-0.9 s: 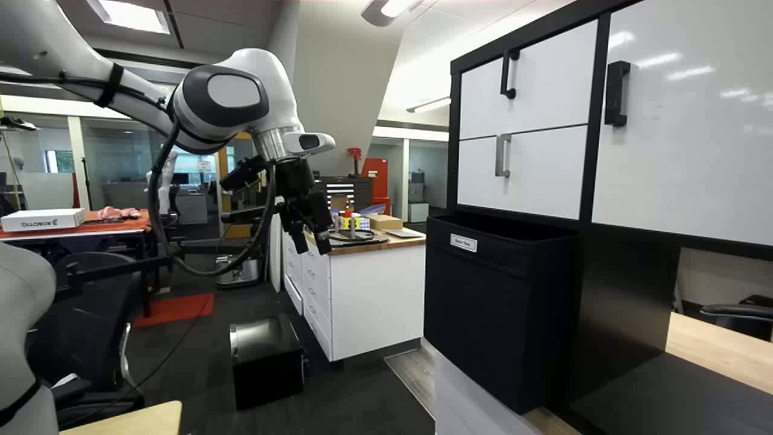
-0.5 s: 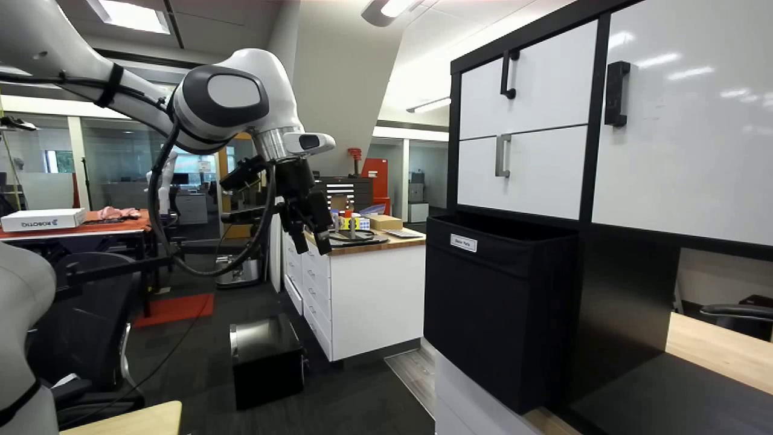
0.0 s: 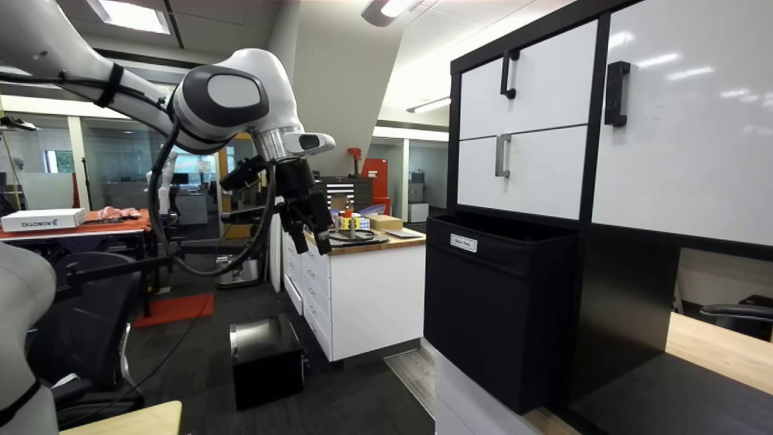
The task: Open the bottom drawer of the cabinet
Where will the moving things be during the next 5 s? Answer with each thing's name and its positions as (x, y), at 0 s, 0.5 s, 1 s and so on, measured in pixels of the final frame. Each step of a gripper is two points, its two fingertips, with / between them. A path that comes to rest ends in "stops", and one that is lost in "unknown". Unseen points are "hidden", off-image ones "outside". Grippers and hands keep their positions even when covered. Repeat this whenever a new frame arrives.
gripper: (326, 252)/(305, 252) (328, 251)/(307, 251) (345, 237)/(323, 237) (386, 207)/(362, 210) (428, 186)/(402, 190) (450, 179)/(422, 184) (450, 179)/(422, 184) (459, 171)/(430, 177) (477, 163)/(447, 169) (492, 159)/(461, 165) (505, 156)/(473, 161)

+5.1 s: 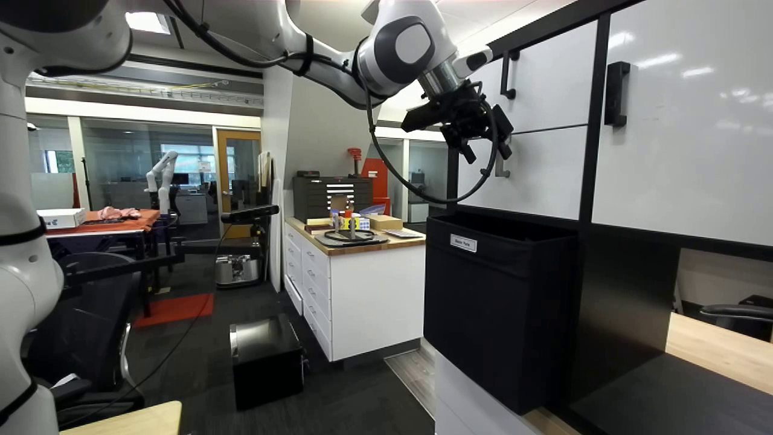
white drawer with silver handle: (522, 172) (522, 172) (522, 172) (522, 172) (520, 172) (512, 172) (501, 172) (494, 172) (487, 172) stops
gripper: (507, 156)/(475, 162) (513, 159)/(483, 163) (510, 162)/(496, 164) (506, 164)/(500, 165) (504, 164)/(498, 164) (493, 162)/(487, 163) (472, 163)/(467, 163) (450, 179)/(446, 179) (440, 198)/(438, 198) (428, 210)/(423, 209) (399, 215)/(380, 212)

